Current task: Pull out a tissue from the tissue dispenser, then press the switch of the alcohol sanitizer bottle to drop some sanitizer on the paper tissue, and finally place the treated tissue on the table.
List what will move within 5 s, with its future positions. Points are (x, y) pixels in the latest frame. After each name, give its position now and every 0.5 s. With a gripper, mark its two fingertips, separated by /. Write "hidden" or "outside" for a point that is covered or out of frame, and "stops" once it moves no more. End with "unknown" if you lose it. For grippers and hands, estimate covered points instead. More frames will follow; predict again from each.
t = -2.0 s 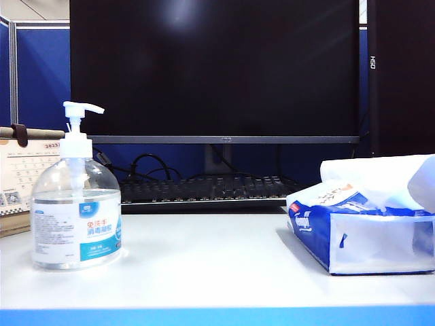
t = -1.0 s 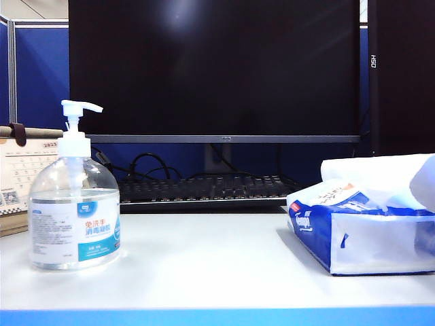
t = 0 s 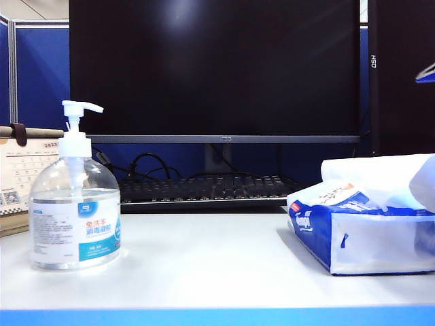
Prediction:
white paper tissue: (384, 183) (384, 183) (384, 183) (383, 181) (379, 184) (372, 181) (370, 171) (331, 110) (271, 115) (209, 148) (166, 151)
left gripper: outside outside outside outside outside outside outside outside outside (9, 46)/(0, 68) (15, 53)/(7, 74)
right gripper: (416, 79)/(418, 81) (415, 102)/(417, 106) (427, 124)/(433, 166) (412, 132)/(432, 186) (353, 150)/(380, 201) (343, 160)/(373, 206) (363, 163)/(372, 176) (315, 72)/(319, 76) (263, 69)/(266, 73) (203, 96)/(205, 99) (161, 106)/(163, 109)

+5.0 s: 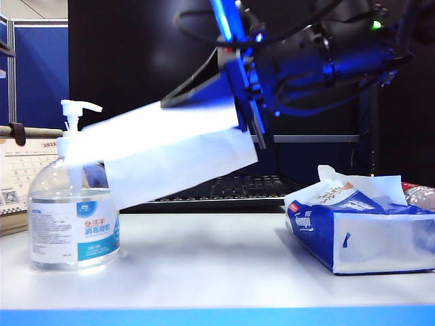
white paper tissue: (167, 151) (164, 155) (160, 154) (156, 148) (153, 138) (150, 131) (150, 127) stops
clear sanitizer pump bottle: (75, 198) (75, 198) (75, 198) (75, 198) (83, 198) stops
left gripper: (14, 54)/(5, 74) (36, 44)/(31, 69) (65, 60)/(57, 82) (77, 79)/(66, 98) (88, 88)/(76, 105) (94, 71)/(84, 90) (92, 79)/(88, 89) (94, 73)/(92, 78) (99, 87)/(97, 92) (106, 86)/(104, 90) (107, 90)/(105, 95)
right gripper: (160, 104)/(163, 107) (162, 129)/(165, 131) (161, 134)/(164, 137) (152, 121)/(155, 124) (142, 96)/(148, 100) (139, 86)/(145, 92) (138, 82)/(144, 88) stops

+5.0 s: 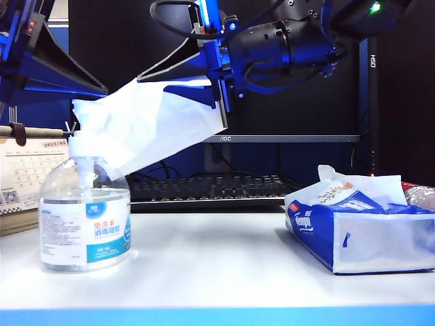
white paper tissue: (150, 126) (150, 124) (150, 122) (159, 116) (188, 130) (195, 168) (180, 154) (169, 135) (166, 130) (164, 126) (168, 113)
left gripper: (107, 90)/(105, 95) (112, 93)/(111, 97) (112, 93)/(111, 97) (112, 93)/(111, 98) (112, 94)/(111, 98) (112, 94)/(111, 98) (113, 93)/(112, 97) (113, 94)/(112, 98) (113, 96)/(111, 100) (111, 97)/(110, 102) (110, 98)/(109, 103)
right gripper: (137, 79)/(143, 86) (137, 77)/(143, 84) (137, 77)/(143, 82) (139, 69)/(146, 74) (177, 86)/(183, 90) (190, 126)/(197, 131) (167, 106)/(174, 112) (159, 86)/(163, 91) (156, 81)/(160, 86) (153, 77)/(158, 82) (147, 62)/(153, 67)

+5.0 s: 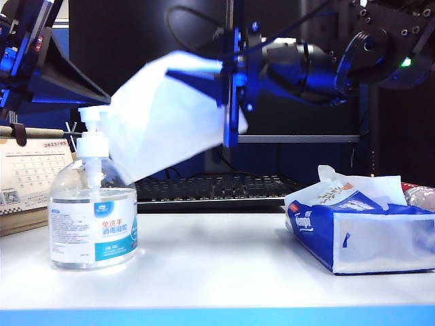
white paper tissue: (168, 114) (169, 95) (170, 98) (172, 99) (179, 101) (180, 99) (188, 70) (258, 25) (273, 20) (222, 91) (225, 165)
left gripper: (110, 98)/(109, 103) (110, 98)/(109, 103) (113, 96)/(111, 100) (107, 85)/(105, 89) (86, 32)/(84, 37) (45, 18)/(43, 22) outside outside outside outside outside
right gripper: (147, 64)/(153, 69) (146, 42)/(151, 48) (152, 45)/(158, 51) (156, 47)/(162, 53) (167, 51)/(171, 55) (174, 48)/(178, 53) (187, 15)/(192, 21) outside outside (207, 51)/(209, 55) (214, 131)/(217, 134)

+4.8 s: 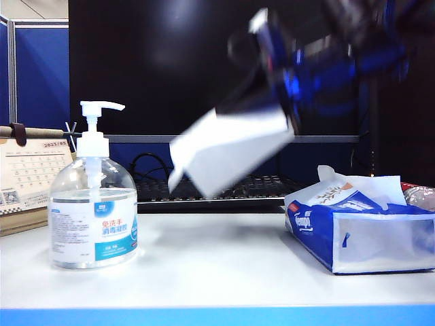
white paper tissue: (228, 149) (218, 198) (208, 223) (211, 215) (221, 209) (238, 206) (250, 207) (250, 217) stops
right gripper: (215, 109)/(218, 113) (211, 179)/(213, 181) (209, 213)/(213, 217) (199, 169)/(212, 205) (205, 131)/(222, 183) (225, 101)/(243, 151) (240, 79)/(258, 130) outside outside outside (420, 137)/(422, 145)

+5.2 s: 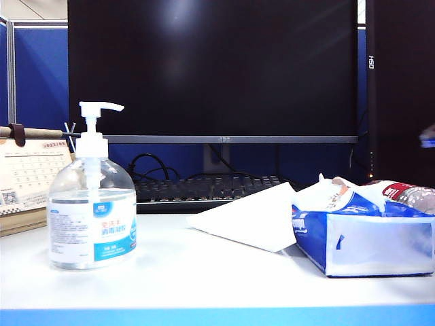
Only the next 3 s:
right gripper: (420, 137)/(422, 145) (404, 153)/(408, 162) outside outside outside outside outside

